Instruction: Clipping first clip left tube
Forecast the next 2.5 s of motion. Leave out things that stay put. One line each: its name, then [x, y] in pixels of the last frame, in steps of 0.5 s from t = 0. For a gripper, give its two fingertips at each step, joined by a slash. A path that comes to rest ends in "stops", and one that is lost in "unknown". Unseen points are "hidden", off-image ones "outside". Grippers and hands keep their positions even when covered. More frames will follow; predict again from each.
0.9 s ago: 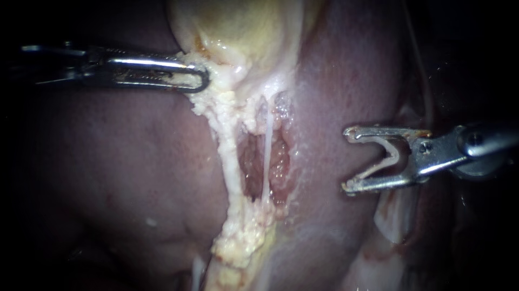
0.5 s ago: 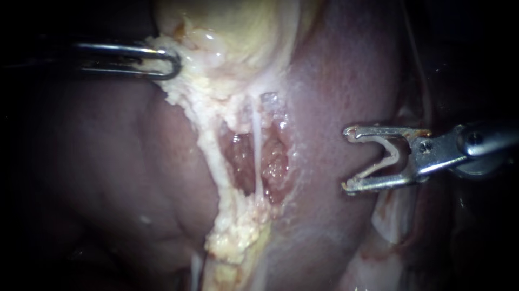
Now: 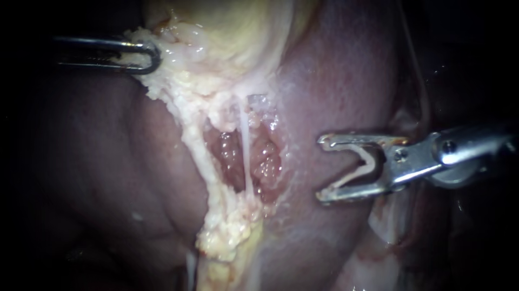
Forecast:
white surgical clip: [354, 163] [272, 195] [245, 192] [233, 208] [221, 225] [214, 234]
right gripper: [319, 141]/[318, 197] [242, 174]/[238, 228] [217, 171]/[212, 221] [202, 187]/[200, 238] [187, 204]/[187, 255] [178, 213]/[179, 265]

